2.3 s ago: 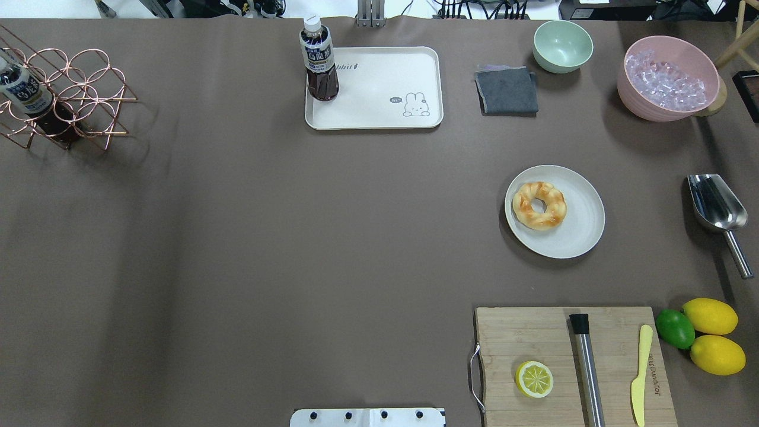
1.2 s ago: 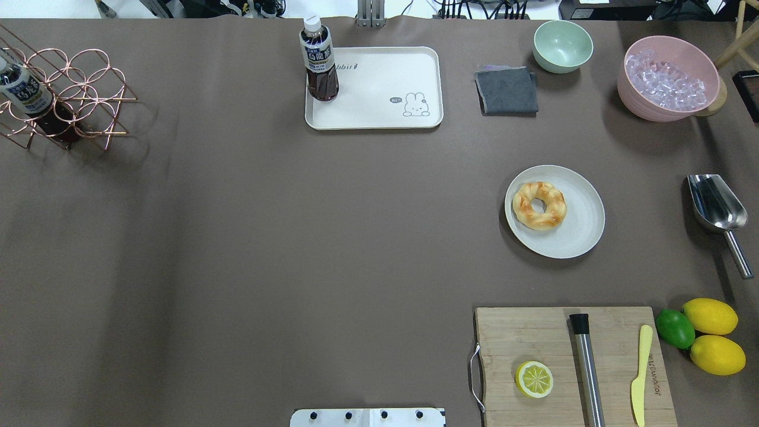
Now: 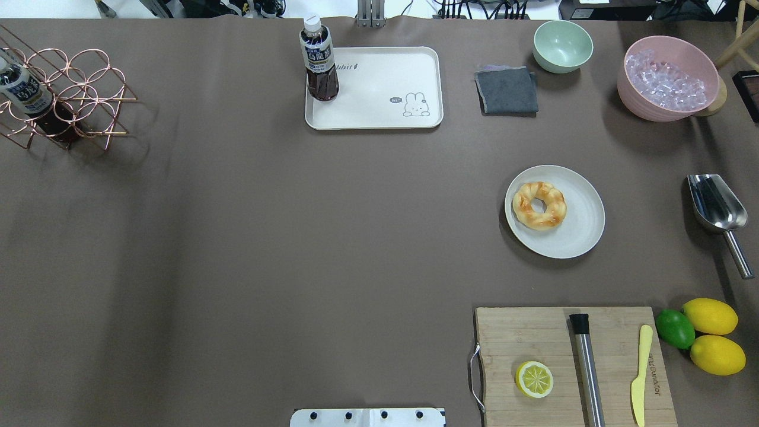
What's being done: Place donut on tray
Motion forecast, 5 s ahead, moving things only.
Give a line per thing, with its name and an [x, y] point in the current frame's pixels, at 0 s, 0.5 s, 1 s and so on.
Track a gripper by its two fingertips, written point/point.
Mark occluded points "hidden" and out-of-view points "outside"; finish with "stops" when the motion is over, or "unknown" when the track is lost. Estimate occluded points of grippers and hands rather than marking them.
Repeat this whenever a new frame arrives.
round white plate: [555, 211] [555, 211] [555, 211] [555, 211] [555, 211] [555, 211] [555, 211] [555, 211] [549, 206] [523, 181] [481, 142]
golden glazed donut: [540, 205] [540, 205] [540, 205] [540, 205] [540, 205] [540, 205] [540, 205] [540, 205] [533, 198] [507, 169] [468, 132]
robot's right gripper: outside outside outside outside [728, 159]/outside [624, 182]/[666, 188] [594, 200]/[629, 207] [586, 207]/[604, 213] [586, 210]/[587, 210] [573, 190]/[574, 190] [502, 139]/[503, 140]

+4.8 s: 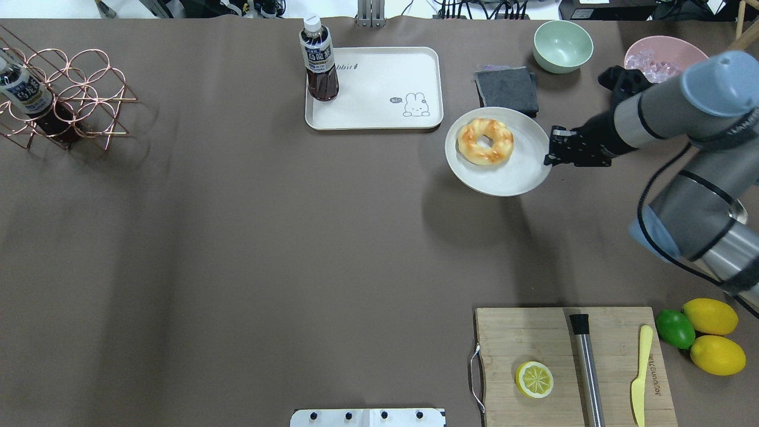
round white plate: [499, 152] [458, 129] [391, 86] [383, 81] stops
golden glazed donut: [485, 141] [447, 120] [387, 78] [380, 72] stops
robot's right gripper: [544, 161]/[546, 161] [459, 122]/[460, 122] [426, 100]/[428, 101] [421, 92]/[422, 93] [423, 81]/[444, 92] [467, 85]/[505, 100] [596, 107]/[637, 118] [744, 146]/outside outside outside outside

